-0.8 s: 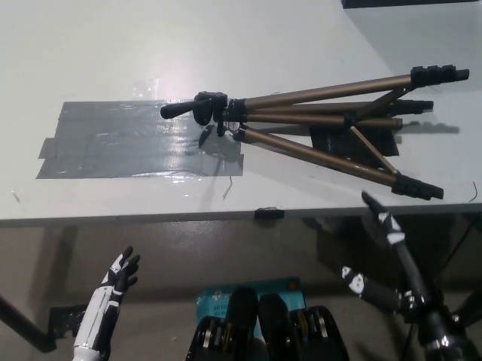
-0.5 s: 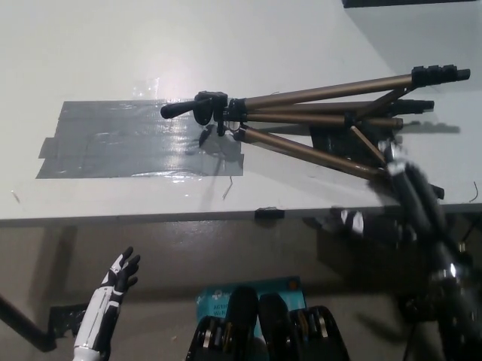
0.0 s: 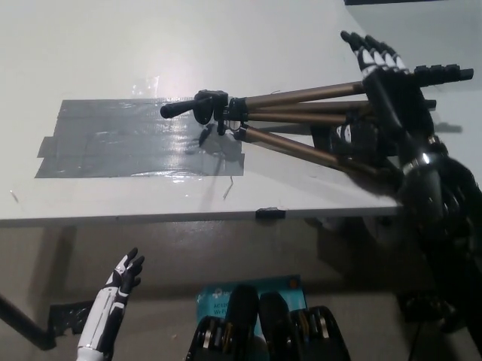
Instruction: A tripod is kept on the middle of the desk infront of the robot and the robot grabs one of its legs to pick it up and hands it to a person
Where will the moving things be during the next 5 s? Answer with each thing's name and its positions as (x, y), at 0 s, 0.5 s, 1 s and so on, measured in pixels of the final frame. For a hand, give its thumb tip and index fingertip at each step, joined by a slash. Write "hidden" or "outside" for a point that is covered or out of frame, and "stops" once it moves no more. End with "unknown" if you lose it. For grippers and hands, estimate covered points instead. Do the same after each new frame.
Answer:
bronze and black tripod: (319, 122) (319, 122) (322, 121) (319, 122) (315, 122) (311, 105) (304, 84) (295, 73) (287, 65) (274, 37) (235, 29)
left robot hand: (134, 269)/(135, 250) (140, 268)/(142, 248) (143, 266)/(145, 247) (147, 265)/(149, 245) (150, 263)/(154, 243) (152, 261)/(156, 239) (155, 258)/(159, 236) (158, 257)/(162, 234) stops
right robot hand: (331, 134)/(343, 34) (337, 125)/(334, 34) (339, 129)/(334, 45) (336, 118)/(328, 59) (332, 108)/(321, 65) (331, 89)/(326, 11) (324, 68)/(319, 4) (315, 58)/(307, 0) (303, 54)/(292, 0) (293, 27)/(281, 0) (284, 79)/(265, 4)
human hand: outside outside outside outside outside outside outside (285, 38)/(283, 54) (291, 32)/(291, 44) (282, 2)/(279, 14) outside

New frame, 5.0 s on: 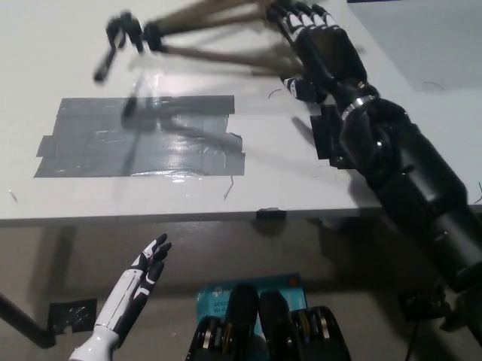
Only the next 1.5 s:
left robot hand: (160, 257)/(165, 235) (160, 259)/(165, 236) (160, 262)/(164, 240) (146, 269)/(148, 248)
right robot hand: (284, 79)/(265, 4) (319, 105)/(319, 5) (356, 204)/(366, 105) (316, 267)/(339, 183)

